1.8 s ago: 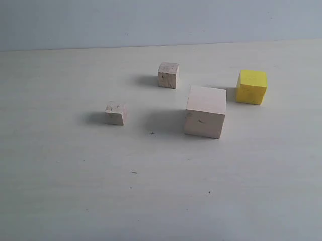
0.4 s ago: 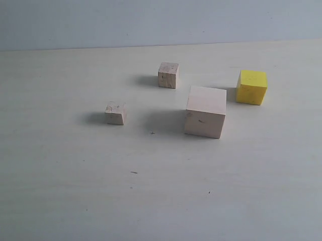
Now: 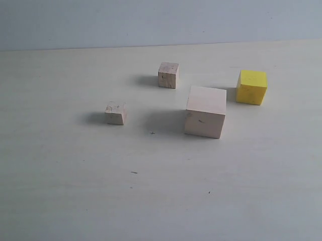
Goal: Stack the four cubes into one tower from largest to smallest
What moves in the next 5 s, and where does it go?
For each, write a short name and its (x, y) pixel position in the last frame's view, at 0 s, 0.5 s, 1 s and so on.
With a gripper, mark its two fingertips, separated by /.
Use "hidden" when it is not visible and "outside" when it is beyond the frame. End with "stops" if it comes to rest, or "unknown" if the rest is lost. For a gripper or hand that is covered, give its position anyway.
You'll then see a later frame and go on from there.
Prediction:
large wooden cube: (206, 112) (206, 112) (206, 112) (206, 112) (203, 112) (192, 115) (177, 115) (169, 114) (164, 116) (156, 117) (155, 117)
robot's right gripper: outside outside (314, 64)/(315, 64) (269, 82)/(269, 82) (246, 100)/(246, 100) (223, 102)/(224, 102) (194, 117)/(194, 117) (192, 105)/(192, 105) (184, 107)/(185, 107) (175, 109)/(176, 109) (177, 92)/(177, 92)

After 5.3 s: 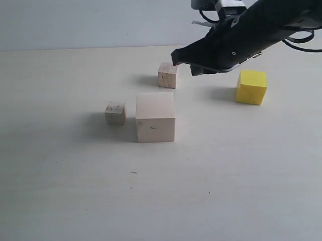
robot's right gripper: (191, 72)/(191, 72) (221, 63)/(221, 63) (261, 21)/(261, 21) (245, 55)/(281, 52) (245, 62)/(283, 67) (234, 62)/(269, 66) (234, 75)/(268, 78) (234, 73)/(268, 77) (240, 62)/(276, 66) (235, 77)/(269, 82) (233, 87)/(267, 91)

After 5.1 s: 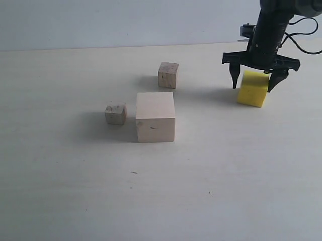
yellow cube: (253, 89) (253, 88) (233, 65) (201, 46) (168, 75) (160, 82) (156, 85) (156, 88) (159, 88) (162, 89) (161, 91)
robot's right gripper: (234, 88)/(266, 92) (237, 89)/(263, 92) (232, 46)/(260, 52) (179, 45)/(212, 47) (143, 77)/(176, 80) (143, 89)/(175, 92) (134, 73)/(167, 76) (136, 87)/(167, 88) (144, 73)/(176, 73) (143, 90)/(174, 90) (143, 91)/(174, 91)

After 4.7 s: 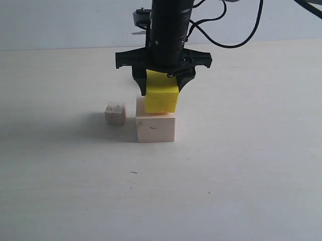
yellow cube: (162, 91) (161, 91) (158, 95) stops
robot's right gripper: (143, 91)/(174, 91) (143, 91)/(174, 92) (141, 96)/(171, 97) (140, 95)/(170, 95) (137, 96)/(171, 96) (135, 74)/(172, 75) (183, 7)/(196, 5) outside (246, 14)/(246, 14) (203, 25)/(204, 25) (188, 52)/(188, 51)

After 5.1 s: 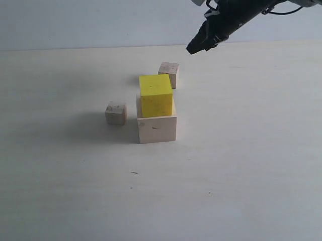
medium wooden cube: (169, 75) (169, 75) (169, 75) (169, 75) (169, 75) (169, 75) (169, 75) (169, 75) (190, 20) hidden hidden
robot's right gripper: (188, 51)/(190, 49) (189, 12)/(192, 9) (179, 43)/(186, 29) (173, 64)/(179, 50) (170, 72)/(175, 59) (167, 70)/(173, 58) (167, 74)/(173, 62) (168, 81)/(173, 71) (188, 30)/(196, 19) outside outside

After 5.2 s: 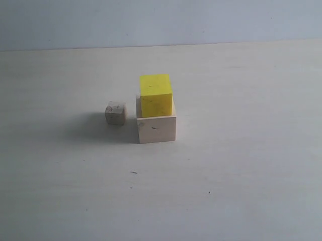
medium wooden cube: hidden (190, 0) (163, 22) (165, 44) (154, 51) (153, 55) (153, 61) (153, 63) (153, 64) (153, 66) (152, 69)
robot's right gripper: outside outside (166, 24)/(171, 8) (174, 45)/(176, 24) (160, 72)/(157, 49) (157, 70)/(153, 48) (155, 76)/(152, 55) (157, 78)/(153, 57) (157, 75)/(153, 55) (157, 76)/(153, 57) (156, 78)/(153, 59)

